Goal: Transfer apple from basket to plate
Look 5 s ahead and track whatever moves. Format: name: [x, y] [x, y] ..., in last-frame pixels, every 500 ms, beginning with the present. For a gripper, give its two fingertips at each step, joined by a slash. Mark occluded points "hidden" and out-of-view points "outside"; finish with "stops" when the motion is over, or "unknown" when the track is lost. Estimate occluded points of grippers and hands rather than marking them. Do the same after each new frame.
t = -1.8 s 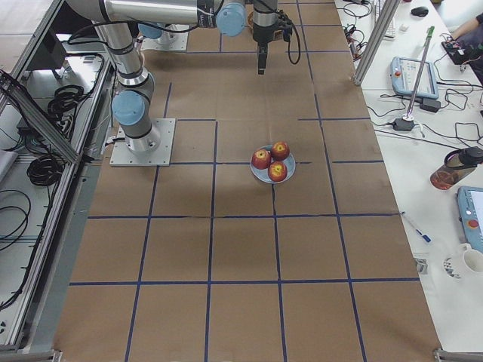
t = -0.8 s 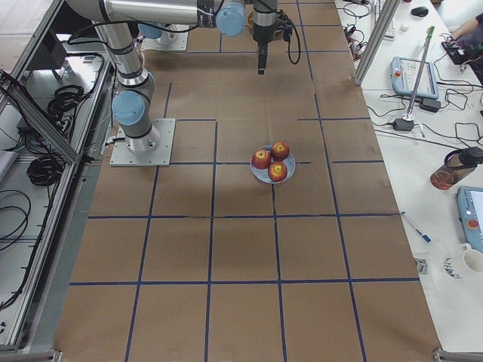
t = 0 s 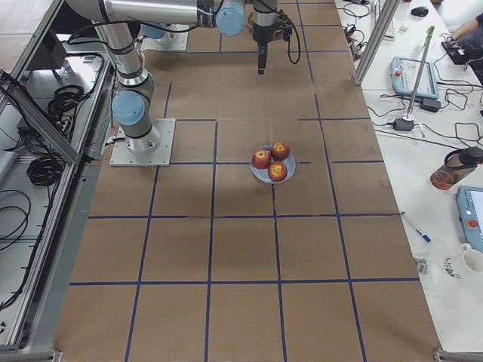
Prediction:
robot's left gripper: outside/[249, 2] outside/[254, 2] [261, 4]/[257, 12] [267, 11]/[262, 18] [270, 16]/[265, 24] [270, 21]/[265, 28] [269, 23]/[266, 28] [271, 17]/[269, 22] [273, 26]/[272, 31] [273, 54]/[273, 60] [274, 72]/[273, 79]

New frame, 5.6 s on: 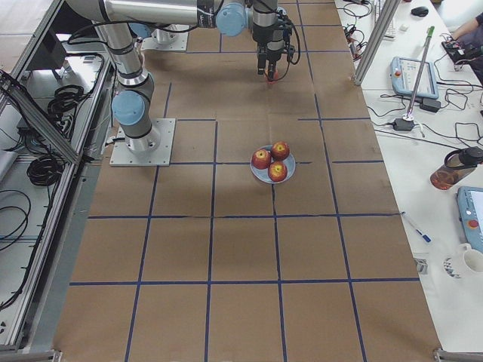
robot's left gripper: [272, 74]/[270, 81] [272, 75]/[270, 82] [274, 67]/[272, 78] [270, 31]/[268, 42] outside/[247, 6] outside stops
robot's right gripper: [261, 59]/[261, 74] [261, 59]/[261, 74] [261, 59]/[261, 74] [261, 59]/[261, 74] [262, 58]/[262, 73] [269, 48]/[268, 62] [273, 44]/[272, 56] [274, 54]/[273, 66] [273, 65]/[272, 77] [272, 74]/[272, 84] [273, 77]/[272, 84]

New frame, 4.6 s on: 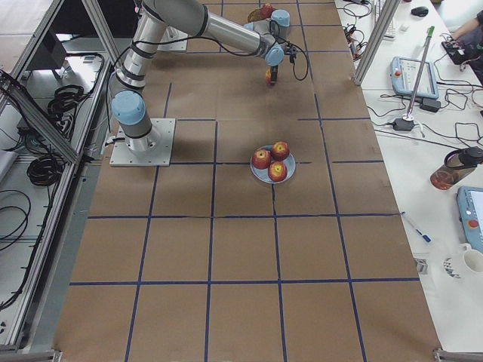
red-yellow apple: [272, 76] [274, 75] [277, 88] [281, 103] [284, 118] [281, 129] [277, 141] [274, 152] stops
robot's right gripper: [272, 74]/[272, 85] [274, 76]/[273, 83] [282, 71]/[282, 78] [287, 98]/[289, 106] [280, 133]/[284, 142] [275, 149]/[279, 159] [274, 151]/[278, 160] [273, 147]/[280, 162] [277, 136]/[285, 152] [278, 103]/[284, 119] [266, 69]/[267, 84]

